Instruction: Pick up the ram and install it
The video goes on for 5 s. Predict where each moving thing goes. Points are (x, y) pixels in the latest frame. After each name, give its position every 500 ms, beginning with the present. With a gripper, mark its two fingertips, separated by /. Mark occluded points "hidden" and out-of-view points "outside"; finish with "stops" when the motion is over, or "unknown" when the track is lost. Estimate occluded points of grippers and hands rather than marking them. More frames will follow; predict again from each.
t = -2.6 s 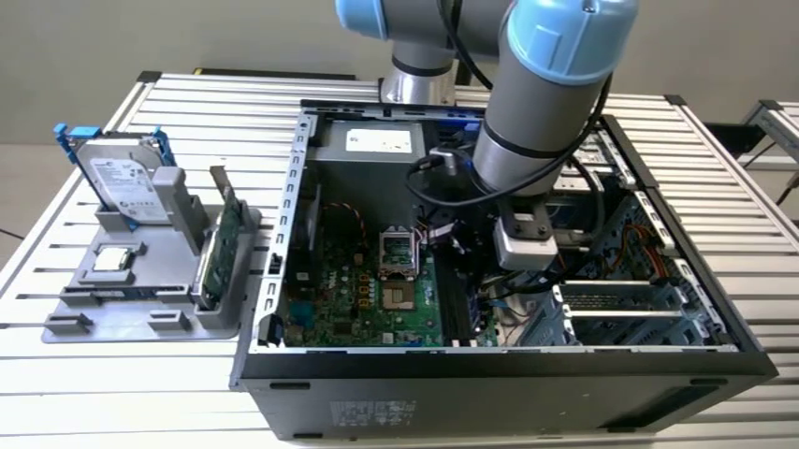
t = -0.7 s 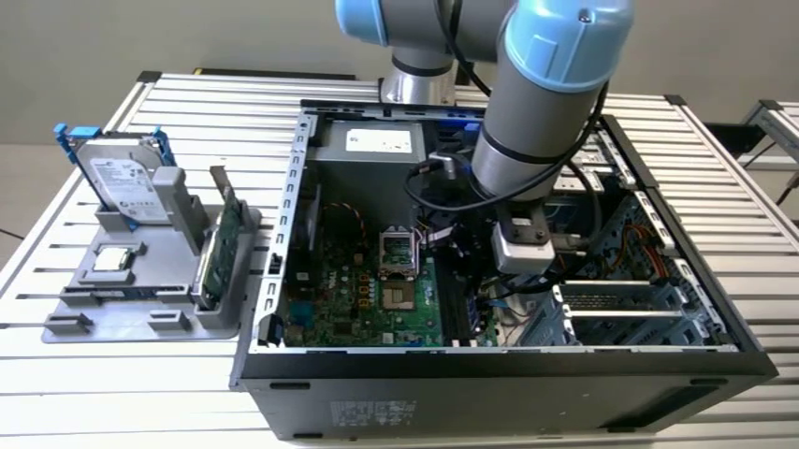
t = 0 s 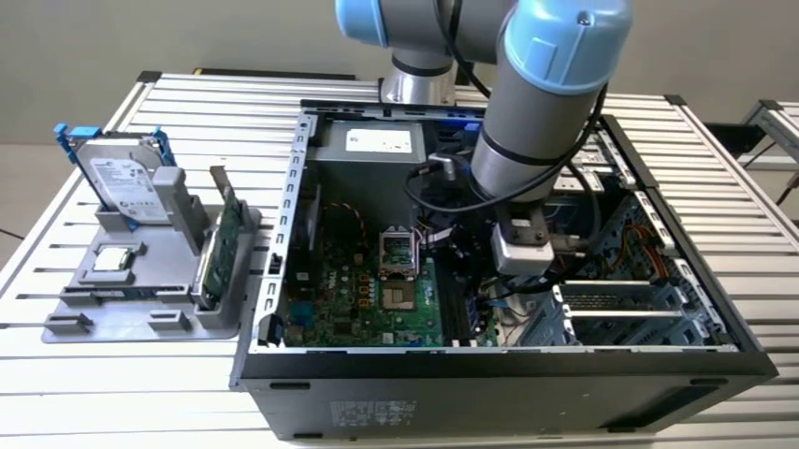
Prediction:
gripper: (467, 290)/(467, 290) (467, 291)/(467, 291) (467, 292)/(467, 292) (467, 292)/(467, 292) (467, 292)/(467, 292) (468, 292)/(468, 292) (467, 293)/(467, 293) (467, 294)/(467, 294) (467, 294)/(467, 294) (467, 294)/(467, 294) (435, 287)/(503, 290)

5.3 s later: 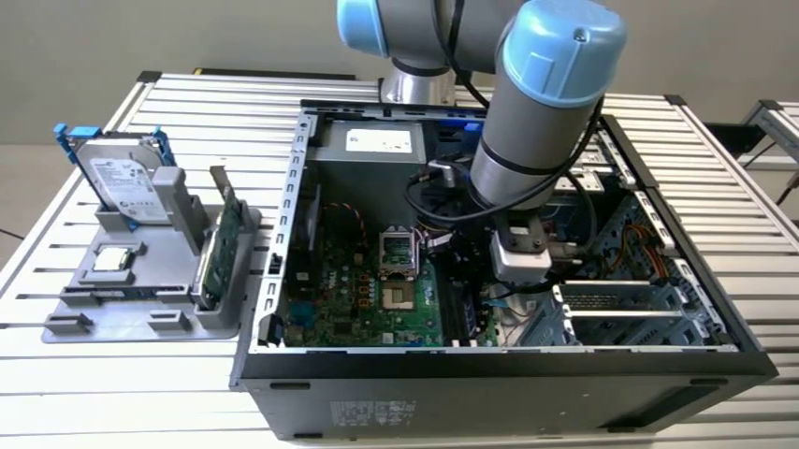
gripper: (435, 287)/(503, 290) (436, 283)/(505, 286) (437, 278)/(508, 281) (438, 274)/(510, 277) (439, 273)/(510, 276) (472, 281)/(472, 281) stops

